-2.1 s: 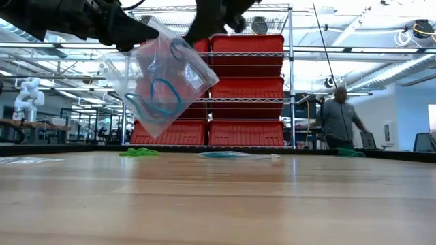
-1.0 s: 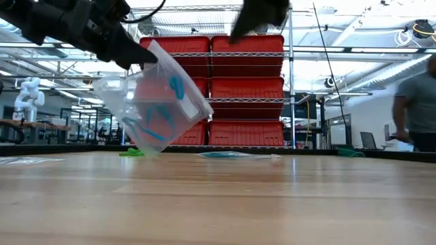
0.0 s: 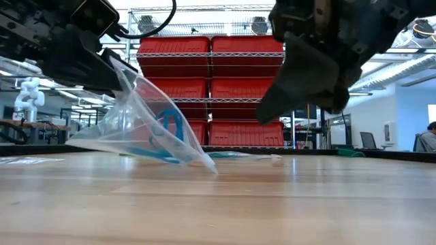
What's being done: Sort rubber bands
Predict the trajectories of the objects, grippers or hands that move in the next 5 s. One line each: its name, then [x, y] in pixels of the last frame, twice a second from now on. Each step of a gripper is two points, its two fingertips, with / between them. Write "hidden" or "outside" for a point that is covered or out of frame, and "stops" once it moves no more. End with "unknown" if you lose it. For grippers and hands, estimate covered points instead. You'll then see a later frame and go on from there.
clear zipper bag with blue rubber bands: [140, 125] [138, 120] [136, 138] [134, 157] [129, 164] [122, 162] [117, 161] [107, 163] [99, 164] [99, 163] [173, 154]
blue rubber band: [170, 124] [165, 120] [164, 137] [164, 156] [168, 163] [175, 161] [175, 159] [168, 165] [163, 168] [160, 164] [198, 144]
robot's left gripper: [133, 93]/[128, 91] [136, 83]/[113, 69] [127, 80]/[85, 47] [138, 104]/[113, 85] [147, 105]/[129, 89] [161, 119]/[153, 109] [159, 125]/[149, 112] [161, 126]/[152, 113] [161, 126]/[152, 113] [161, 126]/[152, 113] [167, 119]/[159, 105]
robot's right gripper: [255, 114]/[258, 118] [231, 127]/[235, 134] [227, 114]/[231, 124] [242, 158]/[242, 158] [218, 176]/[218, 176] [253, 125]/[253, 125] [195, 130]/[205, 143] [178, 139]/[189, 153] [177, 142]/[201, 159] [172, 158]/[188, 169] [202, 135]/[203, 135]

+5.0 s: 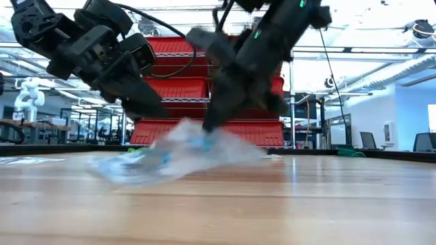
clear zipper bag with blue rubber bands: [178, 154] [233, 88] [240, 93] [248, 97] [252, 100] [252, 101] [253, 105] [254, 106] [253, 107] [253, 107] [240, 116]
blue rubber band: [200, 143] [236, 64] [244, 71] [251, 78] [256, 84] [258, 90] [258, 93] [256, 98] [255, 102] [256, 102] [250, 114]
robot's left gripper: [169, 118]/[161, 104] [198, 76]/[194, 62] [218, 64]/[215, 51] [223, 54]/[222, 50] [222, 52]/[222, 52] [222, 51]/[222, 51] [222, 55]/[222, 55] [221, 59]/[221, 59] [221, 59]/[221, 59] [221, 60]/[221, 60] [219, 68]/[219, 68]
robot's right gripper: [205, 129]/[205, 129] [235, 45]/[235, 45] [253, 53]/[253, 53] [255, 54]/[255, 54] [255, 44]/[255, 46] [231, 40]/[234, 46] [228, 54]/[228, 55] [250, 65]/[250, 66] [283, 78]/[283, 78] [302, 82]/[302, 82] [312, 82]/[312, 82]

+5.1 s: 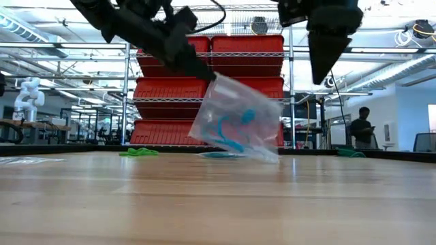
clear zipper bag with blue rubber bands: [236, 118] [238, 139] [243, 151] stops
blue rubber band: [248, 116] [243, 142] [246, 149] stops
empty clear zipper bag: [20, 161] [20, 161] [20, 161] [20, 161] [20, 161] [44, 163] [64, 165] [68, 165] [68, 165] [73, 165] [142, 153]
robot's left gripper: [215, 76]/[215, 76] [209, 118]/[210, 118] [207, 104]/[211, 104] [118, 84]/[116, 83] [28, 137]/[27, 137] [51, 168]/[50, 169] [168, 131]/[168, 131] [129, 100]/[129, 100] [137, 59]/[137, 59] [140, 57]/[140, 57] [142, 58]/[142, 58]
robot's right gripper: [314, 83]/[314, 82] [313, 82]/[314, 80] [294, 83]/[295, 82] [275, 106]/[274, 107] [271, 83]/[271, 83] [287, 71]/[287, 71] [291, 70]/[291, 70] [205, 126]/[204, 123] [125, 150]/[127, 143] [128, 171]/[129, 168] [206, 119]/[205, 119]

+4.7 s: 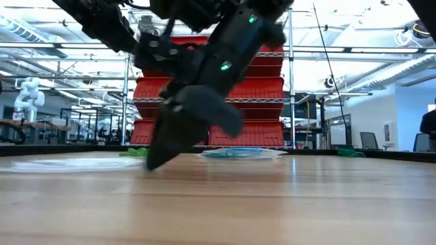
empty clear zipper bag: [76, 165] [185, 145] [193, 164] [199, 165] [215, 167] [215, 167] [215, 167] [208, 166] [201, 165] stops
robot's left gripper: [142, 55]/[142, 55] [143, 61]/[143, 61] [149, 73]/[149, 73] [148, 69]/[148, 69] [148, 69]/[148, 69] [149, 69]/[149, 69] [151, 73]/[151, 73] [156, 75]/[156, 75] [161, 67]/[161, 67] stops
robot's right gripper: [148, 163]/[148, 162] [237, 114]/[233, 111] [175, 112]/[182, 116] [162, 174]/[162, 174] [254, 132]/[254, 132] [327, 141]/[327, 141] [293, 166]/[294, 166] [239, 151]/[239, 151] [224, 145]/[228, 146] [220, 159]/[227, 159] [221, 160]/[227, 159]

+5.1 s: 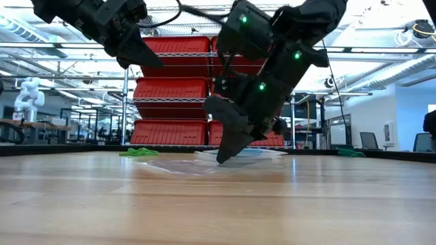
empty clear zipper bag: [203, 165] [204, 164] [204, 164] [221, 139] [237, 115] [238, 102] [237, 101] [236, 102] [234, 102] [237, 102] [240, 100]
robot's left gripper: [163, 66]/[163, 66] [167, 63]/[167, 62] [167, 70]/[167, 70] [181, 73]/[181, 73] [199, 61]/[199, 57] [209, 59]/[209, 44] [216, 67]/[218, 55] [217, 61]/[217, 61] stops
robot's right gripper: [220, 158]/[224, 157] [215, 154]/[229, 152] [226, 162]/[230, 160] [236, 113]/[237, 113] [247, 71]/[247, 71] [243, 62]/[243, 62] [242, 61]/[242, 61] [243, 55]/[243, 55] [227, 41]/[230, 49] [217, 41]/[218, 51] [216, 47]/[216, 50]

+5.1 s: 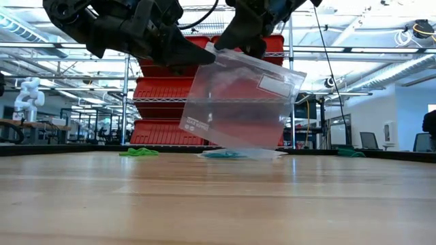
empty clear zipper bag: [241, 100] [239, 100] [239, 100] [238, 98] [234, 95] [231, 95] [232, 98] stops
robot's left gripper: [214, 60]/[214, 60] [215, 52]/[214, 49] [215, 53]/[214, 49] [216, 53]/[216, 53] [216, 47]/[216, 47] [214, 42]/[214, 42] [213, 48]/[213, 48] stops
robot's right gripper: [216, 48]/[216, 49] [217, 49]/[217, 49] [218, 48]/[218, 48] [220, 51]/[221, 51] [241, 63]/[241, 63] [272, 75]/[272, 75] [279, 57]/[279, 61] [249, 41]/[249, 41] [242, 61]/[242, 61] [241, 51]/[241, 51] [242, 53]/[242, 53]

